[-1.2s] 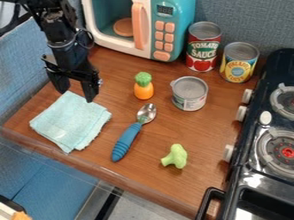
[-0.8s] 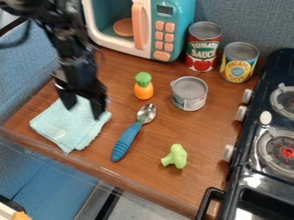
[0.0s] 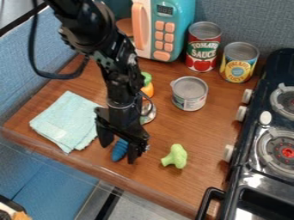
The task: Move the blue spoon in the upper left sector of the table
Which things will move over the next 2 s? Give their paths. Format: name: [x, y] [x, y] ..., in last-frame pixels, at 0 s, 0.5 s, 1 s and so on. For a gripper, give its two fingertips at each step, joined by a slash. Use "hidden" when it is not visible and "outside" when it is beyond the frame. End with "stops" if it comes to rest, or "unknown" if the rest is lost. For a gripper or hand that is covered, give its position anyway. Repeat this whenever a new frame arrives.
spoon with blue handle: [133, 132] [128, 111] [123, 90] [113, 67] [105, 77]
black robot gripper: [104, 147]/[131, 163] [105, 126]/[125, 136] [105, 105]/[119, 110] [97, 79]/[110, 84] [90, 87]/[102, 91]

